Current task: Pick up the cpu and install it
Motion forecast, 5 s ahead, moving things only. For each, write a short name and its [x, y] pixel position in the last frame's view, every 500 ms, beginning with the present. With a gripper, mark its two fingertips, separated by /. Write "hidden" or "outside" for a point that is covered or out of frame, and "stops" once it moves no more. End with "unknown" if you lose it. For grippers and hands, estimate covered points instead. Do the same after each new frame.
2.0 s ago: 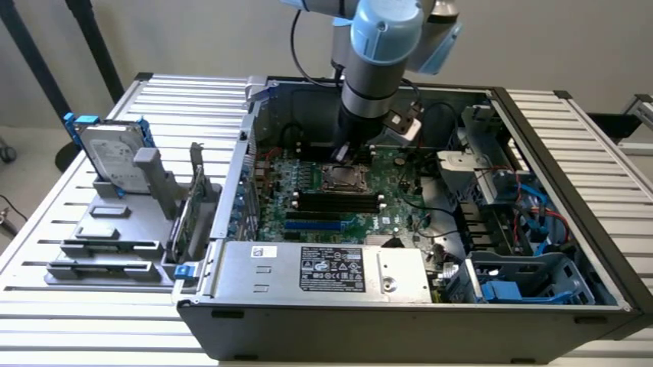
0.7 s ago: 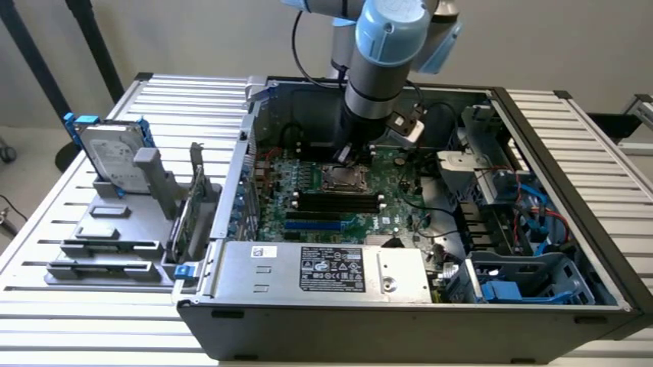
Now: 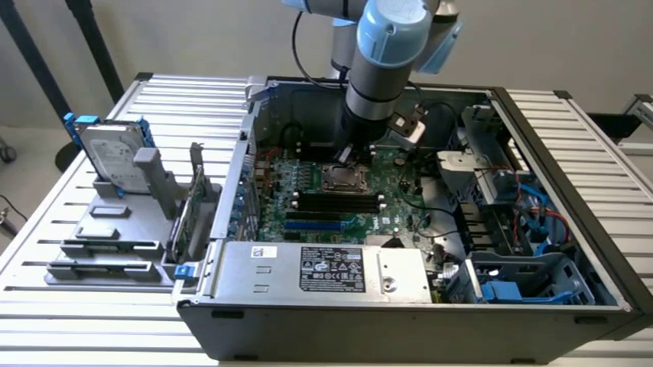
gripper: [352, 166]/[352, 166] [352, 165]/[352, 165] [352, 162]/[352, 162] [352, 160]/[352, 159] [347, 160]/[347, 160] [338, 161]/[338, 161] [331, 161]/[331, 161] [328, 162]/[328, 161] [329, 161]/[329, 161] [330, 168]/[330, 168] [328, 173]/[328, 172]

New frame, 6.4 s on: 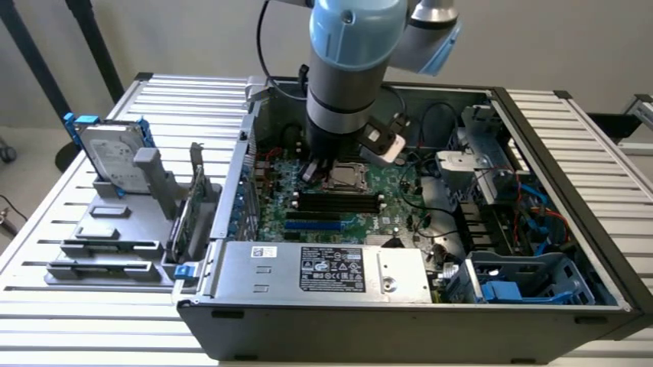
gripper: [324, 179]/[325, 179] [322, 180]/[323, 180] [320, 183]/[321, 182] [320, 185]/[320, 184] [319, 185]/[319, 185] [318, 186]/[318, 186] stops

